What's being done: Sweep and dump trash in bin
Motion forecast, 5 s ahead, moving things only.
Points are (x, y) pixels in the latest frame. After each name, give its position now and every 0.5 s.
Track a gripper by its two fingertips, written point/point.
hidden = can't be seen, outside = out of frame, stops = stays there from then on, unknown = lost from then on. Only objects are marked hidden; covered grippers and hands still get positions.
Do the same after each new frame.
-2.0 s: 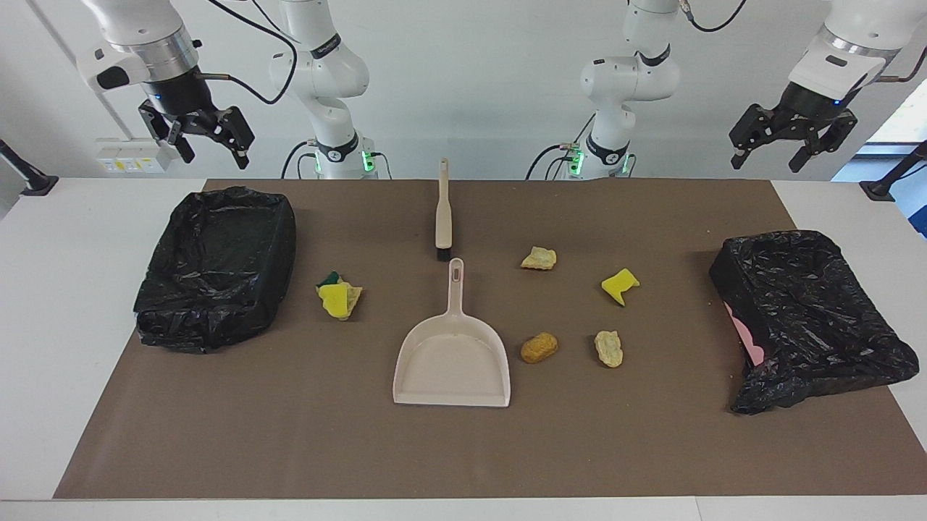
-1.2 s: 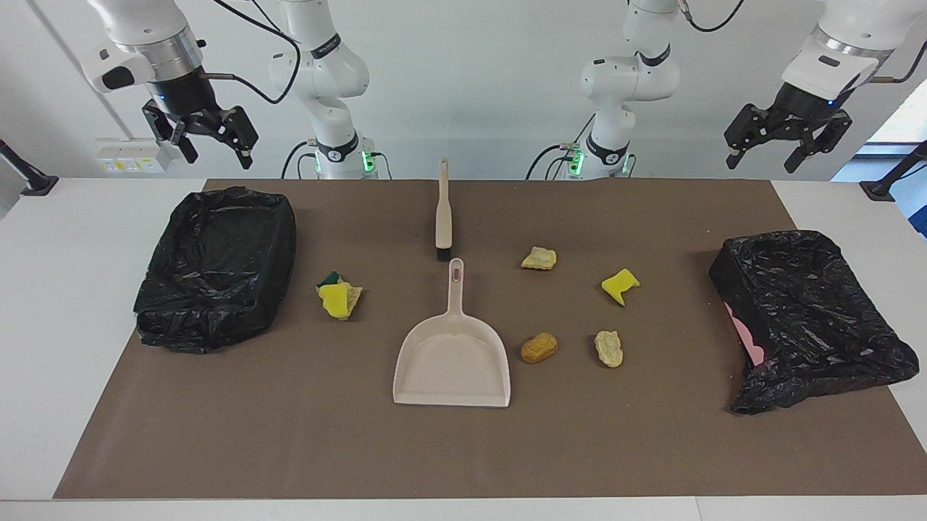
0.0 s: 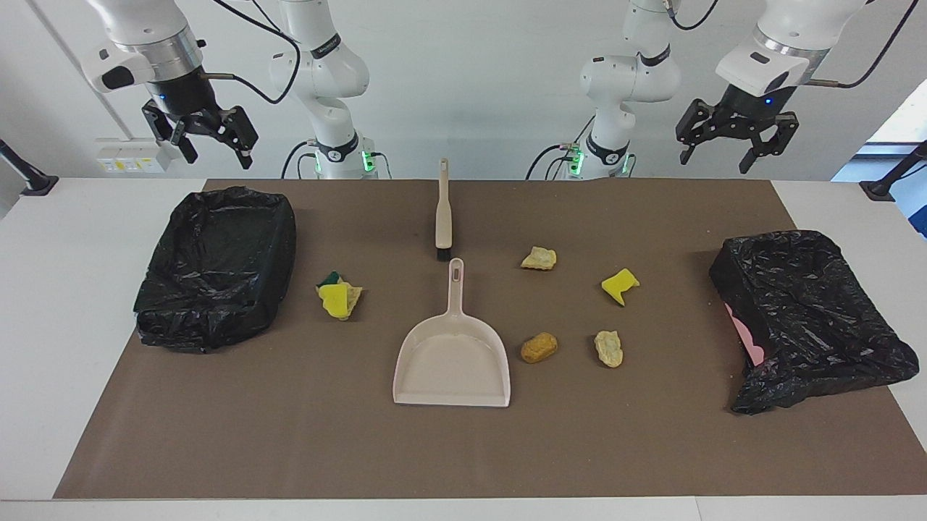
beige hand brush: (443, 216) (443, 216) (443, 216) (443, 216) (443, 216) (443, 216) (443, 216) (443, 216) (446, 215) (467, 219) (494, 225)
robot's left gripper: (687, 161)/(742, 169) (612, 160)/(663, 167) (531, 173)/(576, 181) (481, 178)/(520, 184) (448, 186)/(483, 191) (437, 183)/(470, 189) (434, 185)/(466, 191) (439, 188)/(459, 191) (444, 190)/(454, 192) (457, 197)/(467, 198) (492, 194)/(502, 195)
robot's right gripper: (196, 160)/(247, 166) (196, 161)/(247, 166) (196, 162)/(248, 164) (198, 165)/(250, 167) (200, 165)/(252, 167) (209, 172)/(260, 174) (275, 204)/(326, 205) (321, 249)/(367, 252) (371, 275)/(414, 281) (422, 291)/(464, 297) (429, 292)/(470, 295)

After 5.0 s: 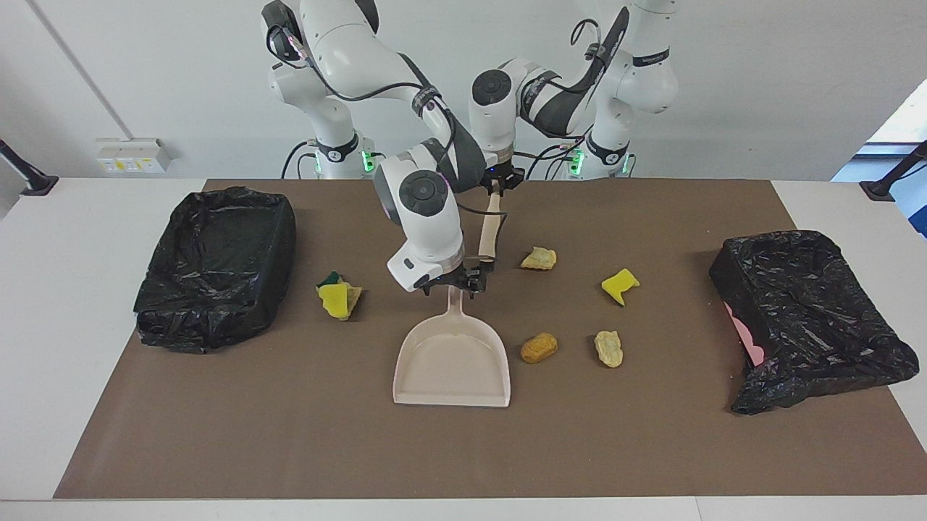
beige dustpan: (452, 352) (452, 352) (462, 355) (463, 321) (458, 292) (458, 271) (454, 268) stops
beige hand brush: (491, 224) (537, 231) (617, 250) (658, 272) (657, 278) (620, 264) (593, 250) (574, 240) (548, 235) (517, 230) (496, 234)
yellow sponge piece: (620, 285) (620, 285) (620, 285) (620, 285) (620, 285) (599, 280) (578, 271) (564, 263) (539, 260) (518, 258) (513, 256)
pale angular bread chunk: (539, 259) (539, 259) (539, 259) (539, 259) (539, 259) (539, 259) (539, 259) (535, 258) (513, 259) (500, 261) (497, 261)
robot's left gripper: (491, 194)/(500, 195) (532, 197)/(542, 197) (599, 217)/(609, 215) (652, 244)/(661, 241) (639, 249)/(648, 248) (603, 235)/(613, 234) (572, 220)/(581, 218) (556, 215)/(565, 211) (527, 211)/(535, 207) (497, 203)/(505, 201) (464, 201)/(473, 200)
robot's right gripper: (430, 292)/(470, 295) (427, 290)/(466, 291) (443, 290)/(457, 289) (410, 286)/(419, 276) (392, 274)/(397, 262) (404, 249)/(408, 239) (394, 252)/(398, 242) stops

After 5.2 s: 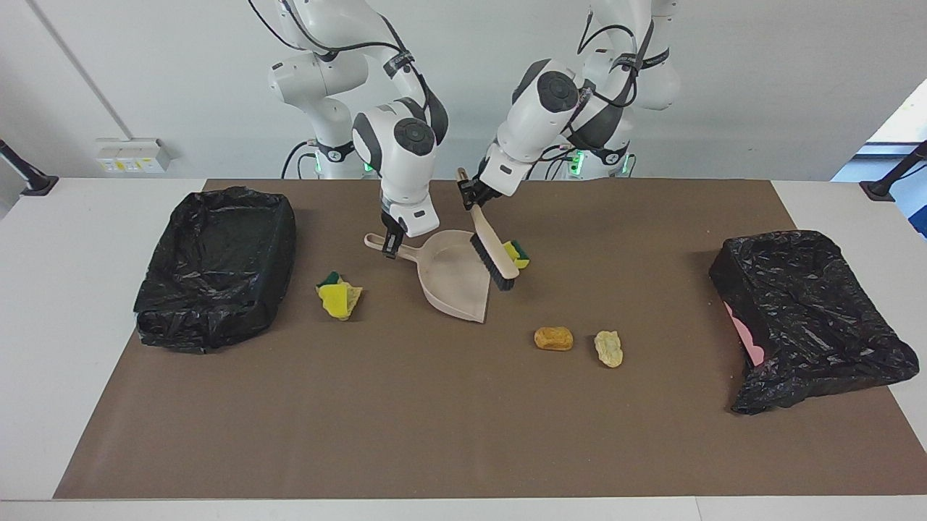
beige hand brush: (490, 237) (521, 218) (553, 199) (535, 200) (507, 216) (485, 229) (501, 246) (567, 276) (629, 308) (656, 326) (627, 337)
yellow sponge piece: (514, 255) (521, 248) (529, 240) (526, 241) (508, 249) (481, 264) (478, 277) (490, 282) stops
pale angular bread chunk: (497, 260) (497, 260) (497, 260) (497, 260) (484, 264) (460, 273) stops
robot's left gripper: (467, 207)/(476, 206) (511, 193)/(520, 190) (530, 175)/(538, 171) (511, 175)/(519, 171) (483, 199)/(490, 195) (453, 202)/(461, 199) (474, 217)/(483, 215) (542, 244)/(551, 241) (613, 272)/(623, 271) (640, 292)/(652, 291) (622, 301)/(633, 301)

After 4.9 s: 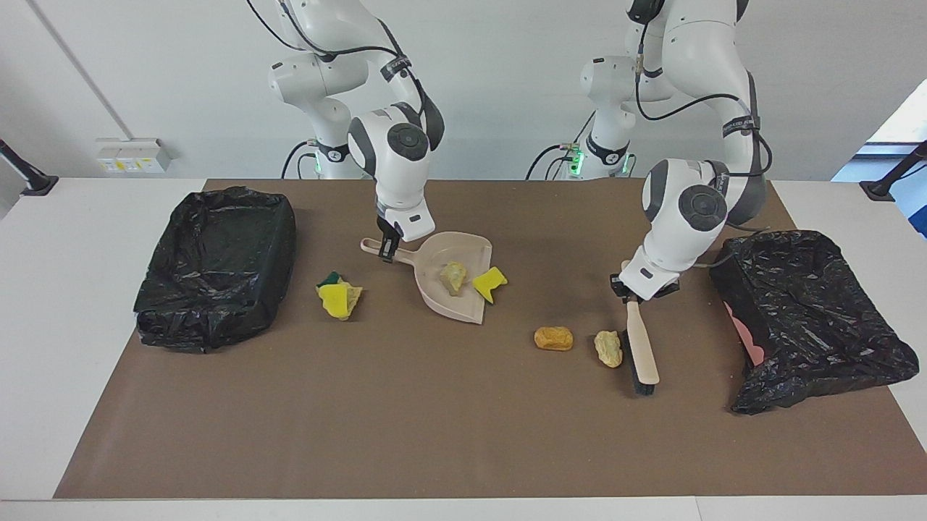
beige dustpan: (448, 272) (448, 272) (448, 272) (447, 272) (443, 274) (410, 275) (309, 242) (224, 214) (194, 211) (180, 211) (175, 206)
beige hand brush: (639, 339) (576, 324) (497, 284) (478, 255) (500, 256) (511, 244) (485, 200) (482, 190) stops
yellow sponge piece: (490, 282) (488, 281) (476, 274) (461, 255) (462, 259) (431, 260) (334, 226) (250, 199) (226, 199) (226, 205) (246, 210)
pale angular bread chunk: (453, 276) (453, 276) (450, 275) (434, 268) (432, 269) (398, 269) (295, 235) (211, 208) (192, 208) (198, 216) (234, 231)
orange-brown bread roll: (553, 339) (531, 333) (464, 310) (434, 291) (432, 292) (396, 293) (287, 259) (201, 231) (186, 233) (198, 241) (234, 254)
pale oval bread piece: (608, 347) (558, 333) (473, 293) (455, 278) (457, 282) (424, 285) (322, 252) (238, 226) (222, 226) (226, 230) (259, 230)
robot's left gripper: (626, 301)/(637, 301) (576, 292)/(587, 294) (503, 253)/(513, 257) (491, 223)/(500, 227) (497, 223)/(507, 224) (502, 213)/(512, 212) (472, 174)/(481, 173) (472, 166)/(480, 166) (464, 173)/(487, 170) (476, 201)/(512, 199) (531, 219)/(573, 219)
robot's right gripper: (388, 261)/(392, 251) (388, 261)/(392, 251) (388, 261)/(391, 251) (388, 261)/(391, 251) (388, 261)/(391, 251) (346, 264)/(350, 253) (234, 221)/(243, 210) (147, 191)/(156, 180) (110, 191)/(117, 180) (100, 191)/(104, 180) (97, 188)/(99, 176)

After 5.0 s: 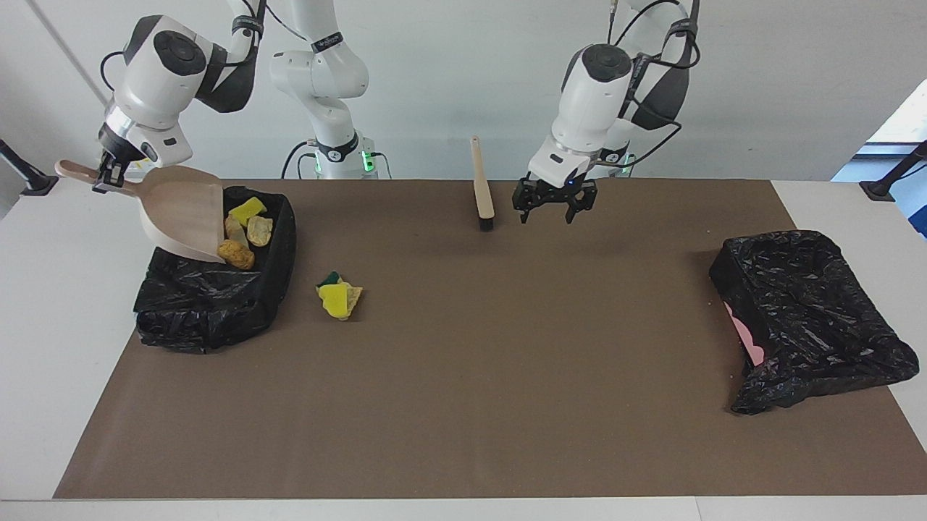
beige dustpan: (177, 208) (162, 172) (226, 161) (322, 210) (383, 279) (454, 337) (500, 362) (510, 366) stops
pale angular bread chunk: (235, 230) (219, 240) stops
orange-brown bread roll: (235, 253) (228, 269) (202, 296) stops
robot's left gripper: (527, 220)/(569, 220) (609, 189)/(658, 189) (662, 180)/(713, 181) (690, 182)/(743, 185) stops
robot's right gripper: (98, 189)/(100, 177) (65, 135)/(69, 123) (139, 122)/(145, 112) (259, 161)/(270, 155) (337, 224)/(351, 219) (426, 275)/(441, 273) (499, 301)/(512, 301) (494, 288)/(526, 287) (478, 226)/(521, 224) (473, 170)/(513, 166) (462, 155)/(497, 151)

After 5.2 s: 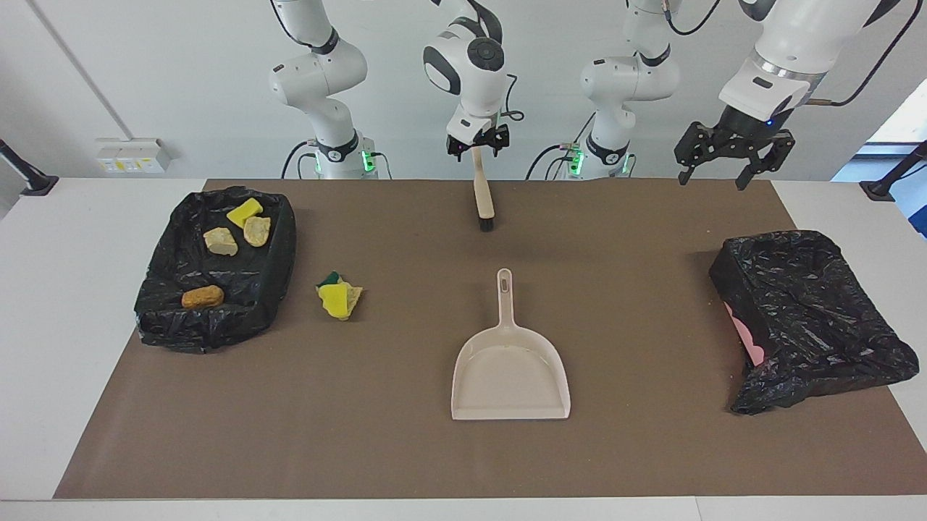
beige dustpan: (510, 366) (510, 366) (510, 366) (510, 366) (510, 366) (510, 366) (514, 371) (532, 373) (547, 367) (547, 356) (545, 346)
beige hand brush: (482, 190) (482, 190) (482, 190) (483, 190) (484, 190) (472, 184) (434, 176) (372, 190) (325, 240) (309, 284) (307, 281)
robot's left gripper: (685, 181)/(739, 186) (639, 234)/(691, 239) (570, 292)/(617, 297) (508, 314)/(552, 320) (493, 311)/(532, 315) (493, 318)/(532, 321) (508, 325)/(523, 327) (532, 327)/(547, 331) (569, 320)/(582, 328) (583, 319)/(592, 330) (574, 310)/(581, 322)
robot's right gripper: (461, 159)/(494, 155) (459, 165)/(490, 160) (460, 166)/(490, 160) (466, 168)/(482, 165) (470, 169)/(479, 167) (463, 162)/(471, 160) (417, 148)/(427, 147) (349, 157)/(360, 155) (303, 205)/(315, 204) (303, 256)/(315, 255) (299, 242)/(310, 242)

